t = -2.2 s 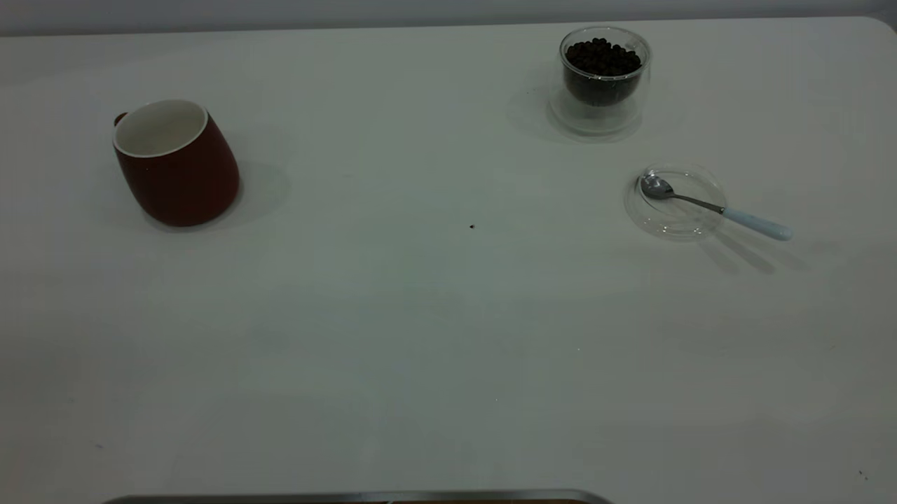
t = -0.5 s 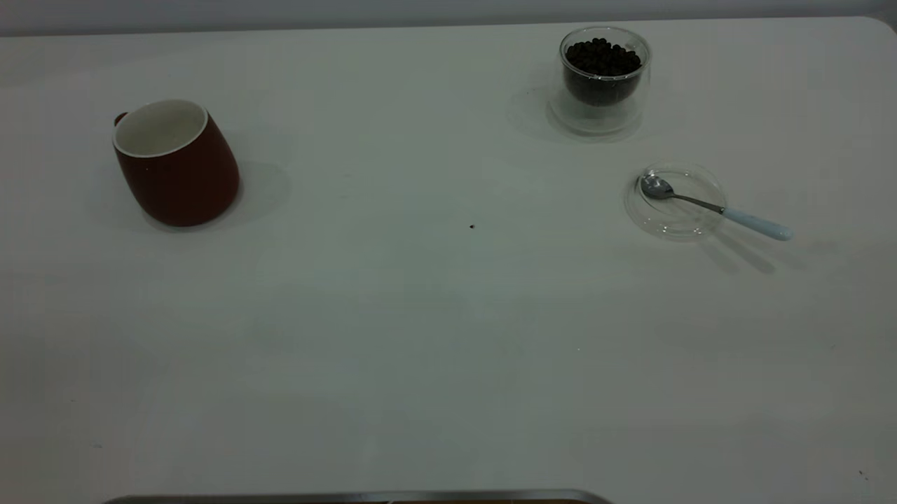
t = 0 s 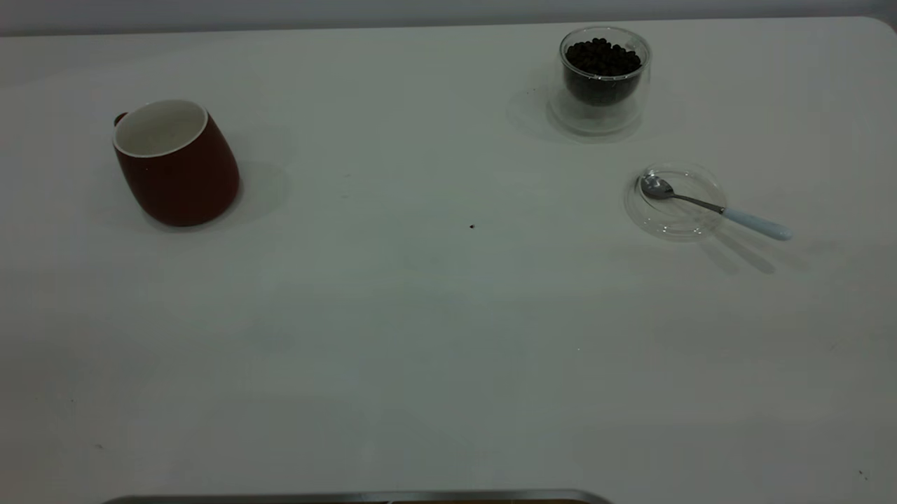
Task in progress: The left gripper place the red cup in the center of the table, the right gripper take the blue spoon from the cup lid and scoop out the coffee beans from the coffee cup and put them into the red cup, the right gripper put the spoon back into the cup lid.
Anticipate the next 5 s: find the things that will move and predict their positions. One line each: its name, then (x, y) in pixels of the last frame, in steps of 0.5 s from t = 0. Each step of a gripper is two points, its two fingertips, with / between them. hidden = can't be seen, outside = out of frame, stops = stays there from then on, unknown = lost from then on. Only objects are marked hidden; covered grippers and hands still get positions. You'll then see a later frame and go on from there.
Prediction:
red cup: (177, 162) (177, 162) (177, 162) (177, 162) (177, 162) (177, 162) (178, 162) (235, 166) (349, 175) (404, 178) (404, 178)
robot's left gripper: outside outside outside outside (14, 25)/(8, 77) (91, 74)/(73, 125) (118, 97)/(96, 147) (168, 107)/(148, 157) (325, 121)/(314, 175) (344, 59)/(348, 117) outside

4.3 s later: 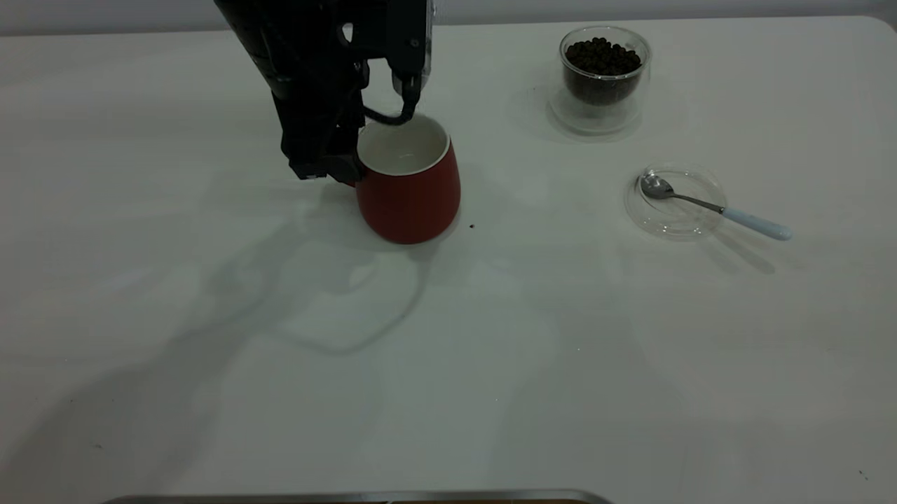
robot's left gripper: (359, 121)/(355, 176) outside outside outside outside outside outside outside stops

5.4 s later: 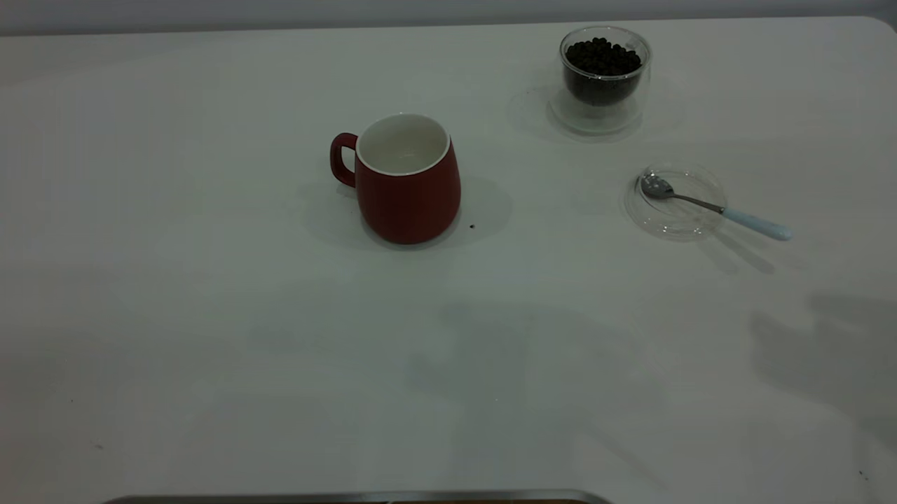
blue-handled spoon: (715, 207) (715, 207) (715, 207) (715, 207) (715, 207) (715, 207) (716, 209) (715, 205) (729, 192) (742, 126) (740, 59)
robot's right gripper: outside outside (853, 143)/(882, 207) (792, 207)/(810, 267) (780, 208)/(797, 264) (762, 202)/(780, 254) (743, 213)/(757, 251) (748, 227)/(755, 245) (761, 209)/(764, 219) (778, 195)/(782, 205) (774, 72)/(778, 83)

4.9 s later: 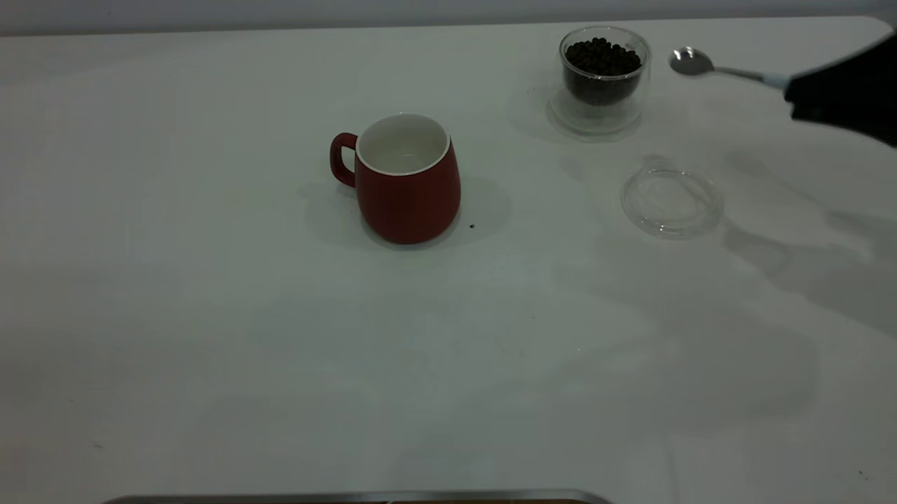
blue-handled spoon: (753, 76) (699, 6) (662, 36) (662, 48) (662, 60) (655, 65) (648, 70) (650, 67) (657, 53) (658, 33) (611, 42)
spoonful of coffee beans: (601, 59) (601, 59) (601, 59) (601, 59) (601, 59) (599, 58) (597, 58) (596, 54) (600, 41) (600, 19) (550, 26)
robot's right gripper: (793, 96)/(797, 107) (728, 18)/(733, 28) (686, 46)/(692, 55) (699, 59)/(705, 66) (679, 69)/(686, 76) (664, 78)/(670, 86) (661, 76)/(666, 86) (671, 81)/(674, 91) (688, 62)/(689, 74) (688, 45)/(688, 56) (669, 44)/(670, 55)

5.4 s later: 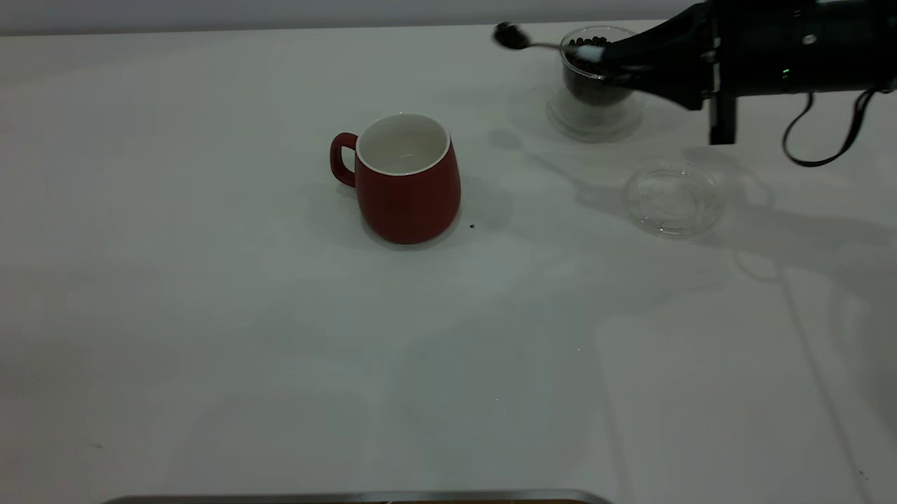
blue-handled spoon: (573, 50) (514, 93) (485, 113) (483, 119) (495, 124) (542, 56) (648, 90) (733, 164) (725, 190) (719, 192) (716, 195)
spoonful of coffee beans: (510, 35) (445, 84) (411, 106) (409, 113) hidden hidden hidden hidden hidden hidden hidden
robot's right gripper: (604, 62)/(606, 73) (554, 103)/(557, 114) (522, 122)/(526, 132) (524, 130)/(528, 138) (539, 141)/(543, 142) (564, 67)/(568, 73) (723, 118)/(725, 130) (769, 188)/(772, 200) (755, 206)/(757, 218) (748, 209)/(749, 220) (742, 215)/(746, 237)

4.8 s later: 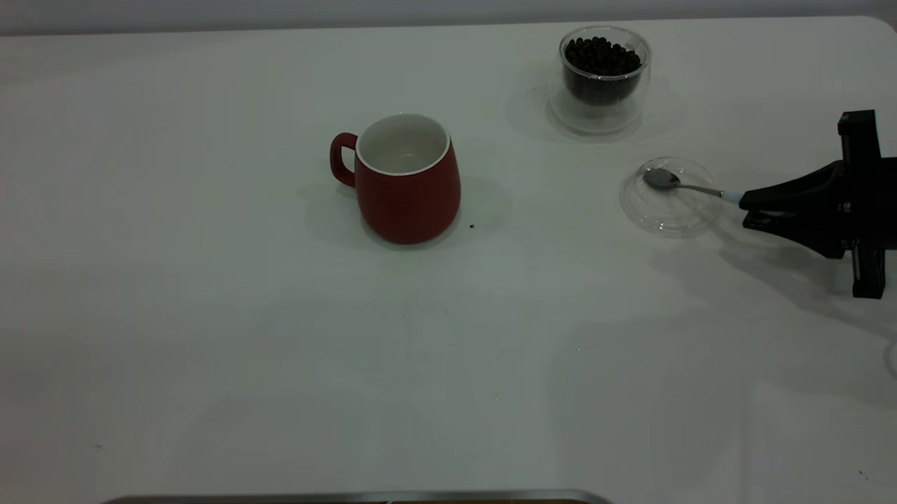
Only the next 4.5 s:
robot's right gripper: (746, 212)/(748, 223) (739, 206)/(747, 251) (808, 187)/(830, 239) outside outside outside outside outside outside outside

